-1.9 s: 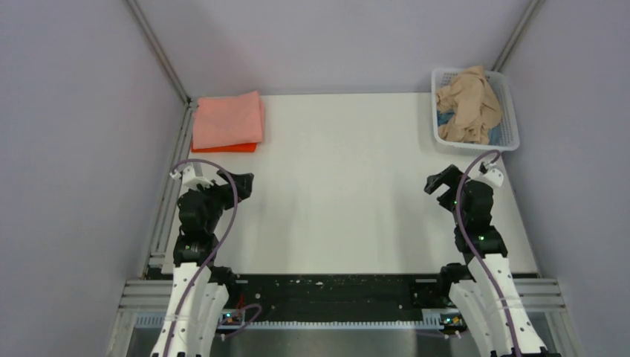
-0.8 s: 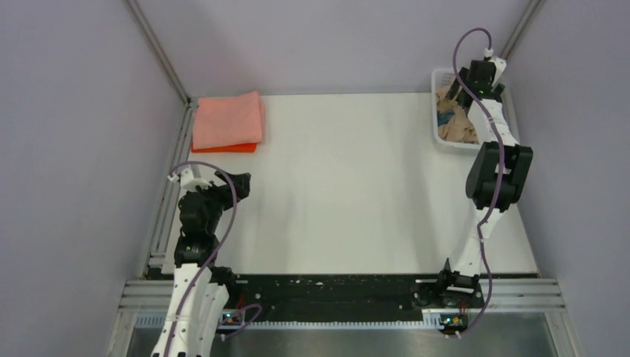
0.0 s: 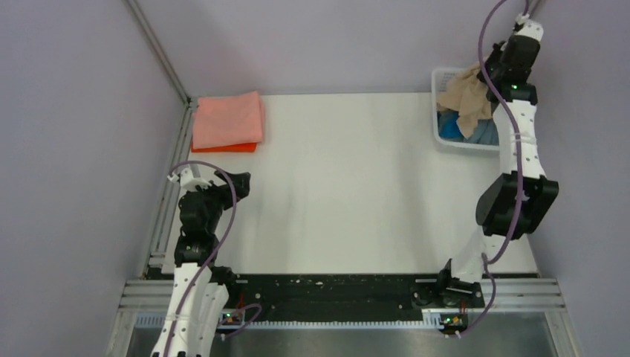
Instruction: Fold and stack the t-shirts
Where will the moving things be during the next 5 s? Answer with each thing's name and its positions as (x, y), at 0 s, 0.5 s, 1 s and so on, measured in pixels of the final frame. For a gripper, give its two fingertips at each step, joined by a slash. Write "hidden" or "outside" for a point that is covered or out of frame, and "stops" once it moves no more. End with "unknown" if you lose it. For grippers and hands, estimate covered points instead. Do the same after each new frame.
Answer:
tan t-shirt: (471, 97) (421, 71) (324, 145) (330, 190) (330, 190) (331, 190) (332, 189) (331, 190) (326, 188) (328, 175) (312, 155)
robot's left gripper: (228, 185)/(247, 173) (228, 185)/(247, 173) (233, 192)/(250, 179) (249, 213)/(266, 197) (251, 224)/(272, 209) (271, 206)/(271, 205) (273, 210)/(273, 210) (270, 208)/(270, 208) (252, 186)/(252, 186) (216, 138)/(216, 138) (177, 114)/(177, 114)
robot's right gripper: (485, 66)/(486, 67) (432, 25)/(433, 25) (356, 101)/(357, 100) (380, 151)/(409, 151) (396, 179)/(424, 185) (376, 193)/(402, 194) (363, 200)/(380, 201) (372, 199)/(373, 199) (402, 175)/(402, 175) (427, 121)/(428, 121) (443, 75)/(444, 75)

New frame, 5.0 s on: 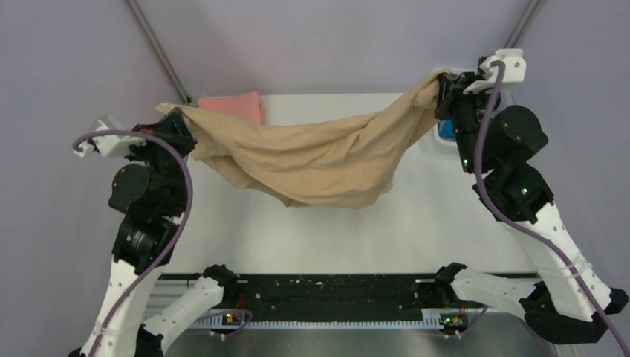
tan t-shirt: (311, 153) (318, 90) (308, 97) (321, 151) (324, 163) (324, 163) (324, 163) (319, 153) (314, 138) (318, 111) (315, 102)
robot's left gripper: (178, 109)/(178, 109) (213, 44)/(213, 44) (199, 126)/(199, 126) (236, 168)/(236, 168) (240, 179)/(240, 179) (243, 184)/(243, 184) (243, 189)/(243, 189) (235, 159)/(235, 159) (215, 118)/(215, 118) (219, 24)/(219, 24) (210, 89)/(210, 89)
robot's right gripper: (441, 71)/(441, 71) (419, 25)/(420, 25) (417, 85)/(417, 85) (396, 117)/(397, 117) (386, 124)/(415, 121) (379, 200)/(403, 202) (376, 195)/(378, 196) (381, 152)/(381, 152) (410, 100)/(411, 100) (399, 24)/(400, 24) (414, 78)/(414, 78)

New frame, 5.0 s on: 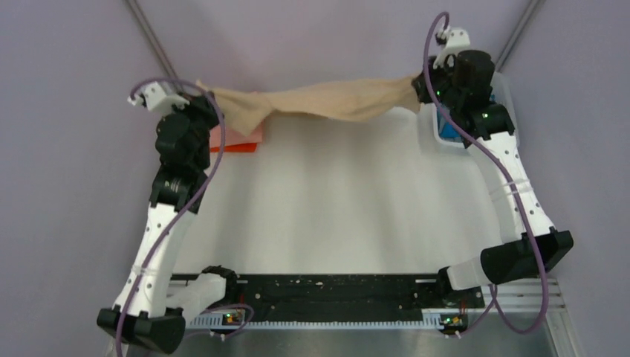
tan t-shirt: (315, 102) (331, 169) (333, 175) (333, 175) (339, 169) (343, 166) (343, 166) (343, 166) (342, 166) (336, 172) (334, 175)
robot's left gripper: (211, 92)/(211, 92) (234, 207)/(246, 196) (241, 202)/(263, 184) (269, 200)/(290, 187) (293, 173)/(314, 162) (284, 169)/(308, 160) (238, 212)/(259, 196) (252, 207)/(264, 197) (260, 197)/(260, 197) (254, 242)/(254, 242) (254, 248)/(254, 248)
robot's right gripper: (413, 81)/(414, 81) (414, 179)/(443, 176) (396, 175)/(425, 178) (381, 189)/(406, 194) (389, 170)/(415, 177) (402, 158)/(430, 167) (400, 170)/(427, 180) (400, 171)/(426, 180) (400, 171)/(427, 180) (405, 172)/(432, 182) (420, 201)/(445, 217)

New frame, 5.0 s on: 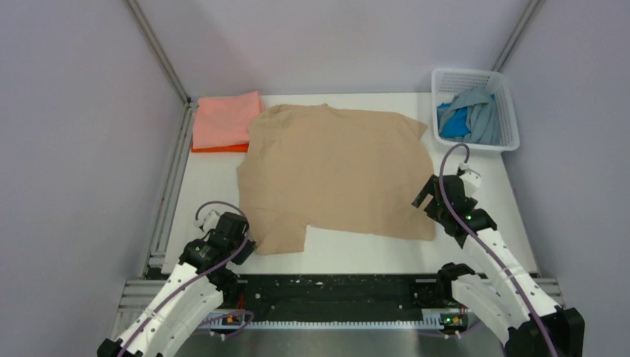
tan t-shirt: (334, 175) (334, 175) (334, 176) (334, 176) (335, 166) (336, 157) (337, 154) stops
robot's left gripper: (254, 248)/(254, 248) (252, 247)/(252, 247) (255, 251)/(255, 251) (264, 241)/(264, 241) (266, 185)/(266, 185) (257, 157)/(257, 157) (265, 141)/(265, 141) (268, 130)/(276, 123) (259, 157)/(280, 141) (285, 166)/(305, 151) (314, 129)/(333, 118)
robot's right gripper: (420, 199)/(445, 215) (423, 230)/(433, 239) (427, 229)/(427, 229) (426, 223)/(427, 224) (420, 187)/(420, 187) (422, 170)/(422, 170) (424, 165)/(424, 166) (420, 153)/(430, 161) (410, 155)/(434, 168) (390, 169)/(414, 178) (395, 167)/(420, 175)

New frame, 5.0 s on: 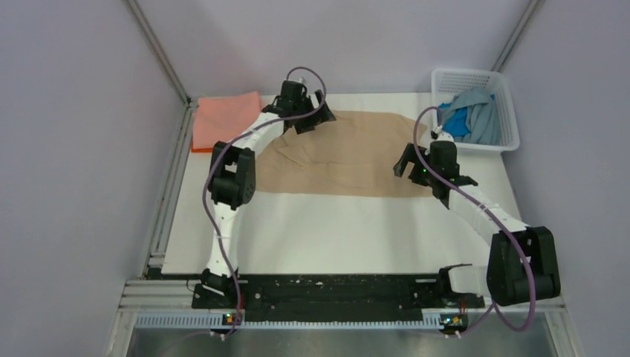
tan t-shirt: (338, 152) (338, 152) (337, 172) (335, 207) stops
robot's left gripper: (315, 128)/(335, 119) (269, 157)/(290, 145) (255, 199)/(275, 184) (242, 238)/(260, 218) (246, 235)/(265, 215) (244, 241)/(261, 219) (242, 242)/(258, 220) (241, 245)/(256, 222) (239, 247)/(255, 223) (235, 236)/(253, 214) (248, 160)/(269, 145)
robot's right gripper: (395, 167)/(420, 175) (370, 173)/(394, 175) (376, 190)/(400, 196) (381, 232)/(407, 237) (340, 204)/(361, 200) (275, 215)/(282, 199) (275, 217)/(275, 208) (283, 205)/(283, 203) (300, 191)/(311, 179) (354, 173)/(384, 171) (370, 181)/(400, 179)

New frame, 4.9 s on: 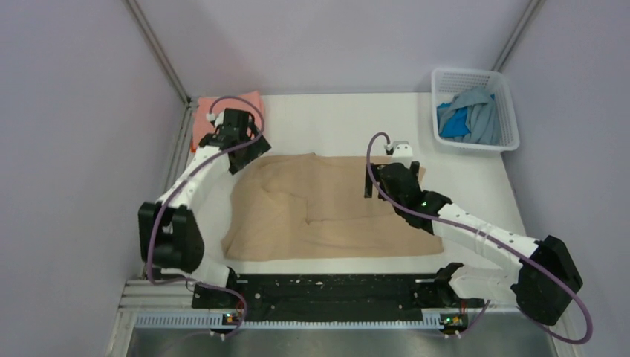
robot's left gripper: (243, 167)/(265, 151) (262, 163)/(282, 155) (261, 166)/(281, 161) (271, 165)/(271, 165) (253, 157)/(255, 155) (234, 163)/(256, 149) (260, 168)/(283, 156) (264, 158)/(287, 148) (280, 137)/(298, 148) (281, 144)/(291, 157) (283, 149)/(286, 153)
robot's right gripper: (369, 181)/(399, 179) (373, 182)/(403, 180) (376, 183)/(405, 182) (379, 182)/(409, 181) (382, 184)/(412, 183) (378, 184)/(407, 183) (371, 179)/(397, 182) (387, 203)/(414, 208) (389, 207)/(417, 209) (390, 213)/(418, 215) (389, 213)/(416, 215)

